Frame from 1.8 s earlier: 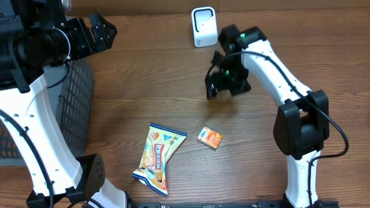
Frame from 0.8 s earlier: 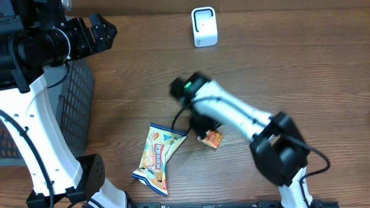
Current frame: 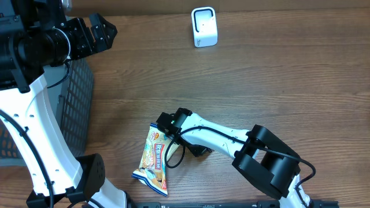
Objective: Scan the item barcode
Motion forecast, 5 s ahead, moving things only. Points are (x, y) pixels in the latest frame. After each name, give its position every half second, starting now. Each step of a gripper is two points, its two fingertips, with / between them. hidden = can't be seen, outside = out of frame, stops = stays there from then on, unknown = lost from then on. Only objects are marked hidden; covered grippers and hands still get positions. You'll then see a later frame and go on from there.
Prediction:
small orange tissue pack: hidden (197, 125) (213, 117) (219, 115) (223, 114) (221, 108) (223, 87) (232, 67) (233, 58) (233, 57) hidden
robot's right gripper: (213, 143)/(214, 142) (195, 126)/(195, 126) (215, 118)/(217, 119) (238, 110)/(254, 116) (223, 114)/(234, 116) (227, 114)/(227, 114) (227, 87)/(227, 87) (237, 70)/(237, 70) (237, 58)/(237, 58) (237, 55)/(237, 55) (239, 50)/(239, 50)

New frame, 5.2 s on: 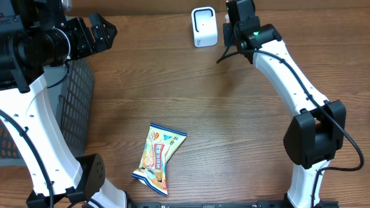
small orange tissue pack: hidden hidden hidden hidden (346, 70) (361, 92) (361, 98) stops
yellow snack bag with blue edges: (158, 157) (158, 157) (158, 157) (158, 157) (158, 157) (158, 157) (158, 157) (158, 157) (158, 157) (160, 159) (171, 158)
robot's right gripper: (238, 27)/(238, 27) (215, 12)/(215, 12) (210, 18)/(210, 18) (264, 19)/(264, 19) (362, 75)/(362, 75) outside (349, 74)/(354, 79) (238, 78)/(251, 86) (168, 124)/(184, 123) (162, 154)/(181, 151) (170, 159)/(189, 156)

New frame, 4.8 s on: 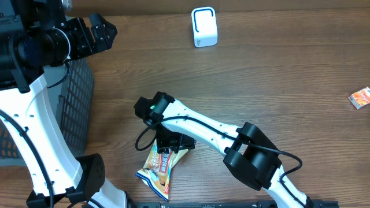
yellow snack bag with blue edges: (162, 162) (184, 151) (211, 126) (224, 112) (228, 114) (230, 114) (226, 120) (226, 120) (229, 111) stops
robot's right gripper: (170, 154)/(190, 151) (179, 162)/(192, 160) (219, 112)/(230, 112) (231, 97)/(231, 97) (228, 113)/(228, 113) (233, 117)/(233, 117) (215, 140)/(215, 140) (238, 107)/(238, 107) (238, 97)/(238, 97) (231, 96)/(241, 96) (212, 127)/(226, 122)

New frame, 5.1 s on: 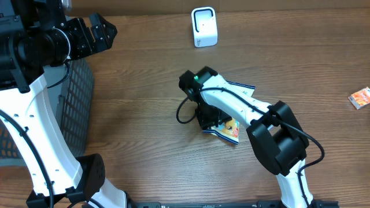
yellow snack bag with blue edges: (230, 112) (231, 113) (232, 114) (232, 114) (236, 109) (207, 107) (233, 99) (282, 110) (272, 105) (272, 108) (269, 104)
robot's right gripper: (213, 129)/(226, 124) (215, 126)/(233, 119) (205, 114)/(230, 105) (217, 113)/(234, 109) (220, 104)/(220, 104) (198, 95)/(198, 95) (233, 91)/(233, 91) (273, 96)/(273, 96) (250, 93)/(278, 98) (255, 107)/(280, 112) (262, 107)/(263, 107)

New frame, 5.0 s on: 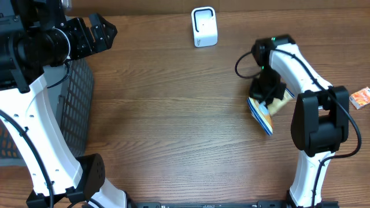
yellow snack bag with blue edges: (269, 104) (219, 85) (217, 100) (215, 110) (215, 110) (216, 111) (220, 112) (224, 113) stops
robot's right gripper: (262, 107)/(263, 107) (212, 89)/(212, 90) (229, 103)/(241, 109) (244, 91)/(253, 93) (226, 112)/(226, 112) (226, 94)/(227, 94) (220, 113)/(220, 113) (233, 99)/(235, 99) (216, 102)/(216, 102) (228, 94)/(232, 94) (228, 124)/(231, 124)

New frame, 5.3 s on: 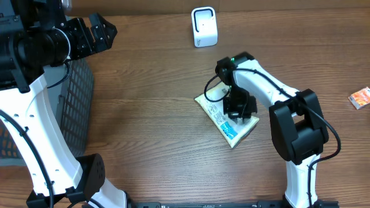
yellow snack bag with blue edges: (227, 113) (227, 113) (227, 113) (227, 113) (224, 113) (201, 112) (174, 110) (206, 102) (222, 101) (238, 100) (251, 99)
robot's right gripper: (239, 122)/(245, 122) (214, 111)/(235, 105) (212, 125)/(234, 111) (213, 122)/(232, 112) (222, 119)/(224, 118) (193, 110)/(194, 110) (168, 118)/(169, 118) (215, 100)/(225, 108) (243, 93)/(259, 98) (267, 88)/(285, 97) (249, 95)/(263, 107)

